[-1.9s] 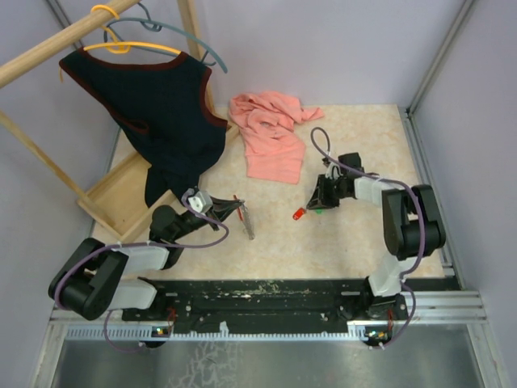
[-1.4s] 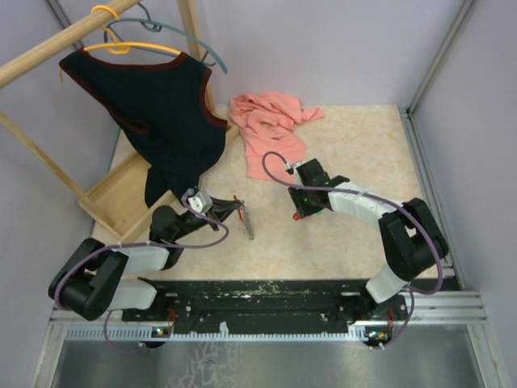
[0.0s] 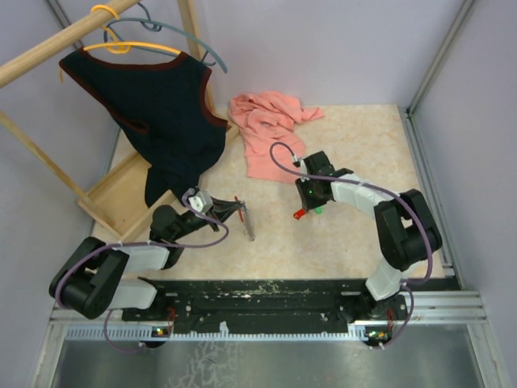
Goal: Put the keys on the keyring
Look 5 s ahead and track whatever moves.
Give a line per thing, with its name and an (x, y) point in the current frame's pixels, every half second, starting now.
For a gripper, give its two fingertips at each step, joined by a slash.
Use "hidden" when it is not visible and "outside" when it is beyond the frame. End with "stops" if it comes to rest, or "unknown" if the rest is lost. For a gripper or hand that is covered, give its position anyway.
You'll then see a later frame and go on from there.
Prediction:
key with red tag: (301, 213) (301, 213) (299, 211) (299, 211) (298, 212) (297, 212) (293, 211) (289, 209) (286, 208) hidden (263, 213)
robot's left gripper: (241, 203)/(241, 203) (241, 203)/(241, 203) (242, 204)/(242, 204) (242, 204)/(242, 204) (242, 204)/(242, 204) (242, 204)/(242, 204) (242, 204)/(242, 204) (242, 203)/(242, 203) (242, 205)/(242, 205) (247, 207)/(247, 207) (250, 211)/(250, 211)
robot's right gripper: (304, 209)/(309, 207) (305, 213)/(310, 210) (304, 214)/(310, 211) (304, 211)/(308, 204) (304, 216)/(306, 210) (303, 212)/(305, 206) (300, 208)/(300, 207) (292, 201)/(292, 200) (281, 204)/(281, 203) (270, 197)/(270, 197) (264, 208)/(264, 207)

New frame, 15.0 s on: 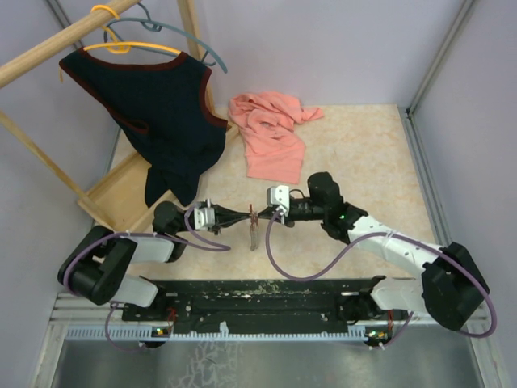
keyring with red handle and metal loops: (253, 227) (250, 222) (249, 220) (247, 219) (246, 218) (245, 217) (245, 217) (246, 217) (247, 218) (247, 221) (249, 224)
key with red tag: (257, 221) (270, 214) (274, 217) (277, 219) (279, 221) (279, 221) (279, 221) (279, 221) (279, 221) (278, 220) (269, 213)
robot's left gripper: (251, 215)/(251, 215) (246, 205)/(246, 205) (244, 203)/(244, 203) (244, 203)/(244, 203) (243, 204)/(243, 204) (243, 204)/(243, 204) (243, 204)/(243, 204) (243, 204)/(243, 204) (243, 204)/(243, 204) (245, 207)/(245, 207) (248, 211)/(248, 211)
robot's right gripper: (257, 216)/(257, 215) (279, 219)/(279, 219) (289, 235)/(289, 234) (281, 218)/(282, 218) (279, 219)/(282, 216) (276, 212)/(280, 210) (277, 216)/(280, 214) (278, 218)/(281, 216) (280, 217)/(280, 216) (280, 216)/(281, 215) (269, 213)/(269, 212)

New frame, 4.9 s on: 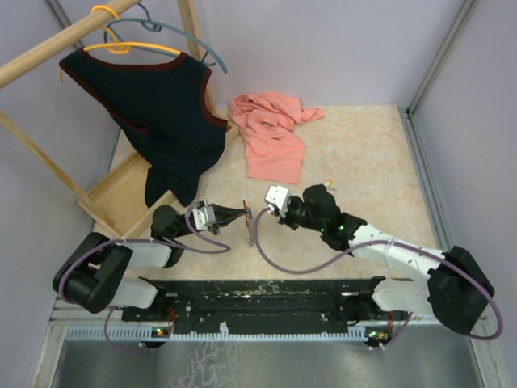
key with red tag: (270, 212) (262, 219) (268, 217) (274, 218) (279, 220) (277, 214) (268, 216) (262, 219) (257, 222) stops
robot's right gripper: (271, 210)/(272, 210) (261, 215)/(261, 214) (267, 208)/(267, 208) (267, 235)/(268, 234) (283, 219)/(283, 219) (276, 211)/(276, 210) (261, 213)/(261, 212) (259, 218)/(259, 217) stops

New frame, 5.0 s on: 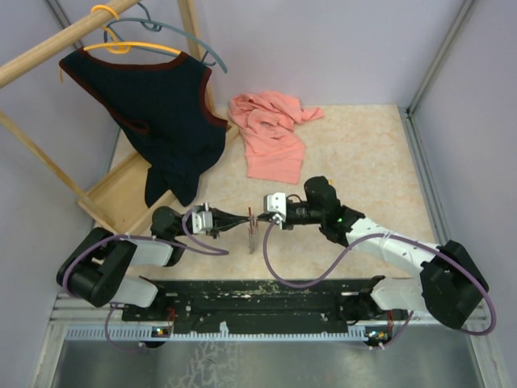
keyring with red handle and metal loops: (251, 230) (251, 230) (251, 230) (251, 231) (251, 231) (251, 230) (250, 227) (250, 225) (255, 231) (260, 221) (259, 225)
robot's left gripper: (250, 218)/(250, 218) (250, 218)/(250, 218) (250, 219)/(250, 219) (250, 219)/(250, 219) (250, 220)/(250, 220) (249, 220)/(249, 220) (248, 213)/(248, 213) (248, 209)/(248, 209) (250, 210)/(250, 210) (249, 205)/(252, 213) (256, 201)/(258, 212)
robot's right gripper: (257, 219)/(257, 218) (256, 219)/(256, 219) (257, 218)/(257, 218) (256, 219)/(256, 219) (256, 220)/(256, 220) (254, 220)/(254, 219) (253, 215)/(253, 215) (254, 212)/(254, 211) (258, 211)/(258, 210) (262, 206)/(262, 205) (262, 207)/(262, 207)

